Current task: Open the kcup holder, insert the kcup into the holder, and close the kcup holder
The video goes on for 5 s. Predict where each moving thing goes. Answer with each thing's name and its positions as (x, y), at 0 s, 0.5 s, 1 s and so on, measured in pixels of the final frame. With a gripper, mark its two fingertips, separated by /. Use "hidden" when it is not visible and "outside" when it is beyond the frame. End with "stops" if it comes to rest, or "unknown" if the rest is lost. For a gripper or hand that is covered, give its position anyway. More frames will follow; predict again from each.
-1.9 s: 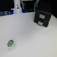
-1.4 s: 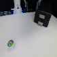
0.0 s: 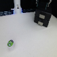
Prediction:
black k-cup holder drawer with silver handle: (43, 15) (43, 15) (43, 15) (43, 15) (43, 15) (43, 15) (43, 15) (43, 16) (42, 17) (42, 19) (41, 20)
robot gripper: (37, 7)/(46, 9) (39, 9)/(47, 12) (40, 13)/(47, 16) (39, 16)/(46, 20) (39, 17)/(46, 20) (39, 17)/(45, 20) (39, 18)/(45, 20) (39, 18)/(44, 21) (38, 21)/(44, 23) (37, 23)/(43, 26) (36, 26)/(43, 30)

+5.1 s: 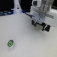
black k-cup holder drawer with silver handle: (41, 21) (41, 22) stops
robot gripper: (36, 27)/(42, 31) (34, 30)/(42, 34) (31, 31)/(38, 38) (27, 31)/(34, 41) (20, 33)/(24, 44) (13, 35)/(13, 47) (11, 37)/(9, 50) (11, 38)/(9, 53) (11, 39)/(9, 53) (11, 41)/(9, 53) (11, 42)/(10, 54)

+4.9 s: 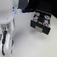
white k-cup with green lid: (11, 45) (11, 45) (11, 45) (14, 38) (18, 31) (22, 25) (31, 16) (38, 12) (43, 11) (46, 11) (47, 10)
robot gripper: (11, 42)/(10, 54) (11, 42)/(10, 53) (11, 44)/(10, 50) (15, 37)/(15, 43) (18, 29)/(20, 36) (22, 22)/(24, 29) (30, 14)/(34, 19) (36, 11)/(41, 14) (41, 10)/(47, 13) (43, 10)/(49, 12) (44, 10)/(50, 12)

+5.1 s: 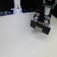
white k-cup with green lid: (47, 10) (45, 11) (43, 11) (43, 12) (43, 14) (42, 15) (42, 16) (42, 17) (42, 19) (42, 19) (42, 20)
robot gripper: (45, 10)/(50, 12) (43, 10)/(48, 12) (41, 10)/(46, 12) (40, 11)/(45, 13) (40, 13)/(45, 14) (40, 14)/(45, 16) (40, 15)/(45, 17) (39, 17)/(44, 19) (39, 19)/(44, 20) (39, 17)/(47, 19) (39, 15)/(49, 17)

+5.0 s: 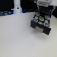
white k-cup with green lid: (42, 20) (42, 20) (42, 20) hidden hidden hidden hidden hidden hidden (43, 14) hidden
black k-cup holder drawer with silver handle: (41, 23) (41, 23) (41, 23) (41, 23) (41, 23) (41, 22) (42, 21) (42, 19) (42, 18) (42, 18) (42, 17)
robot gripper: (39, 15)/(49, 17) (38, 15)/(48, 18) (36, 19)/(48, 22) (35, 27)/(46, 31) (35, 30)/(45, 34) (37, 30)/(46, 32) (39, 30)/(47, 31) (41, 28)/(50, 28) (44, 25)/(52, 24) (47, 22)/(53, 21) (48, 21)/(53, 20)

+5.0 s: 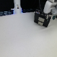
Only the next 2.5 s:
black k-cup holder drawer with silver handle: (42, 17) (43, 17) (43, 16) (43, 16) (43, 16) (43, 15)
robot gripper: (48, 21)/(53, 20) (48, 21)/(53, 19) (48, 20)/(54, 18) (49, 20)/(54, 18) (49, 19)/(54, 17) (49, 19)/(54, 17)

